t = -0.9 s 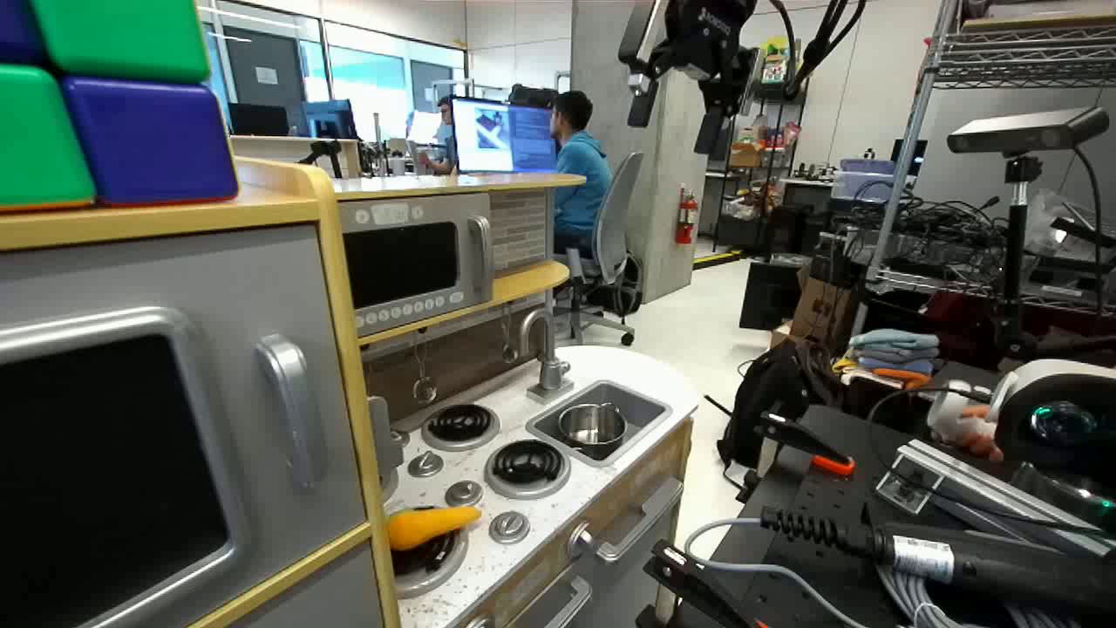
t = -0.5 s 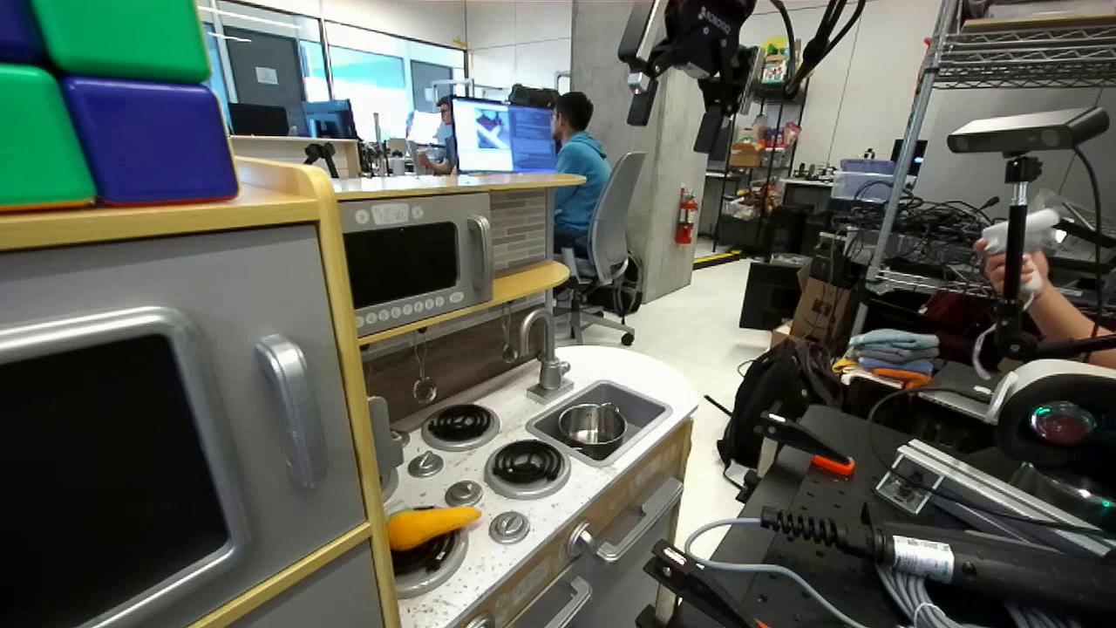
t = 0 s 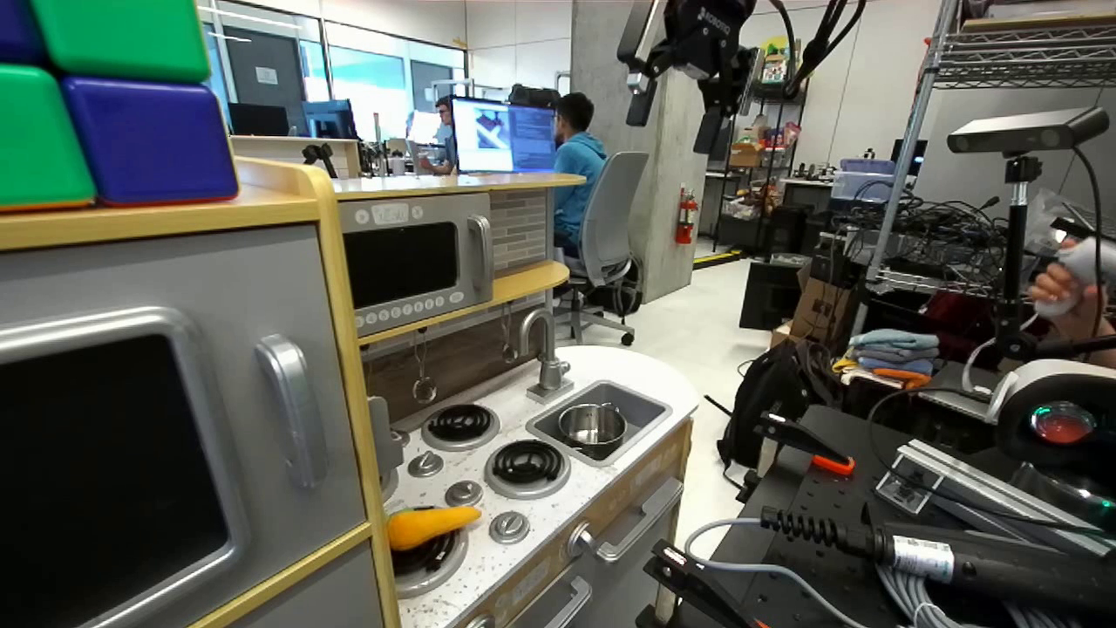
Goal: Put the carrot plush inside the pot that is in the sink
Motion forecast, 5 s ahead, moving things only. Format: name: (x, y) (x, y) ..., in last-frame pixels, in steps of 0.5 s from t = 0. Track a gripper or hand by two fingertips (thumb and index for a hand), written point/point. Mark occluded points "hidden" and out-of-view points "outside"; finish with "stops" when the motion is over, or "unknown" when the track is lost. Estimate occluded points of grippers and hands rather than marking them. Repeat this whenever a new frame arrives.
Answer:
human hand: (1067, 244)/(1051, 269) outside outside (1093, 248)/(1076, 268) (1064, 286)/(1048, 307) (1035, 324)/(1020, 346) (1018, 336)/(1004, 357) (1005, 342)/(991, 360) (987, 324)/(992, 346) (991, 342)/(1006, 363) (989, 366)/(983, 387)
gripper: (702, 153)/(640, 129) (637, 211)/(573, 192) (635, 323)/(570, 321) (632, 322)/(574, 325) (651, 334)/(616, 341) (671, 338)/(645, 348) (600, 382)/(586, 414) (513, 435)/(498, 478) (488, 436)/(472, 479) (480, 402)/(483, 447) (478, 457)/(475, 508)

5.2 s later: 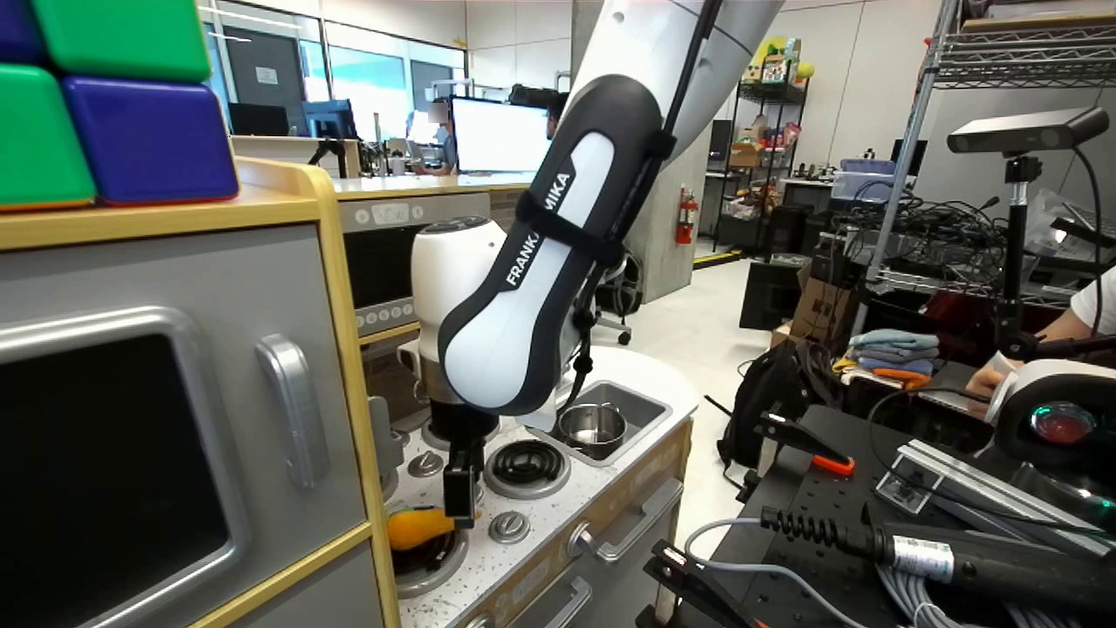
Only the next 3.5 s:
orange carrot plush: (422, 525) (421, 518) (420, 511) (419, 490) (476, 394) (559, 385) (588, 397) (586, 420)
human hand: (985, 373)/(970, 394) (993, 372)/(982, 394) (1001, 370)/(994, 394) (1053, 308)/(1027, 319) (1050, 321)/(1032, 331) (1054, 331)/(1036, 344) (1052, 309)/(1045, 325) (1041, 270)/(1053, 293)
gripper: (476, 470)/(467, 522) (451, 507)/(422, 559) (440, 510)/(421, 538) (435, 499)/(423, 512) (487, 405)/(482, 407) (574, 389)/(569, 390) (601, 393)/(592, 393) (592, 394)/(557, 391)

